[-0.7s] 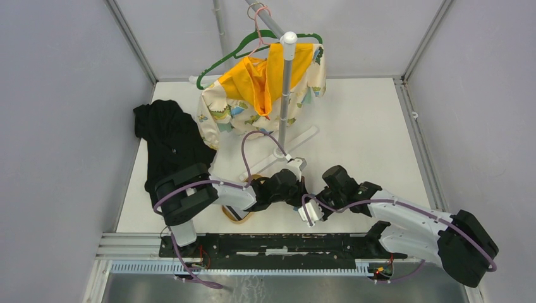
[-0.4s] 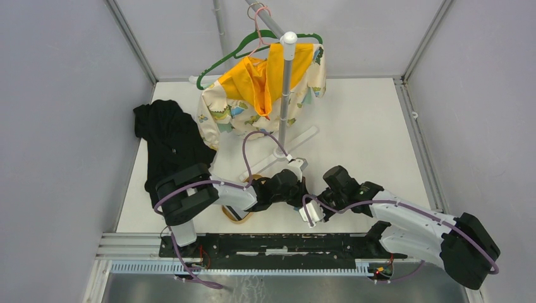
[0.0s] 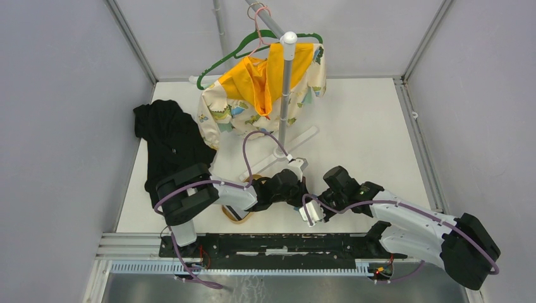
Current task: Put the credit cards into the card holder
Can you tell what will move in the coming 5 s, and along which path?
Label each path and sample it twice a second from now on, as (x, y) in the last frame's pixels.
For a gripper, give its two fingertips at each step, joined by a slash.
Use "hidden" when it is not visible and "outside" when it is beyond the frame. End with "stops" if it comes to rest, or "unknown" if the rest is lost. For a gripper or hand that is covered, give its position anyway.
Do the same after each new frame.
robot's left gripper: (311, 199)/(311, 199) (312, 199)/(312, 199) (312, 199)/(312, 199) (312, 199)/(312, 199) (312, 199)/(312, 199) (313, 199)/(313, 199) (313, 200)/(313, 200) (313, 200)/(313, 200) (314, 201)/(314, 201) (313, 198)/(315, 199) (296, 179)/(303, 181)
robot's right gripper: (315, 208)/(314, 206) (316, 208)/(315, 204) (315, 205)/(314, 201) (314, 203)/(314, 203) (313, 204)/(313, 204) (313, 205)/(313, 205) (314, 206)/(314, 206) (314, 207)/(314, 207) (315, 207)/(315, 207) (320, 211)/(315, 200) (330, 192)/(334, 168)

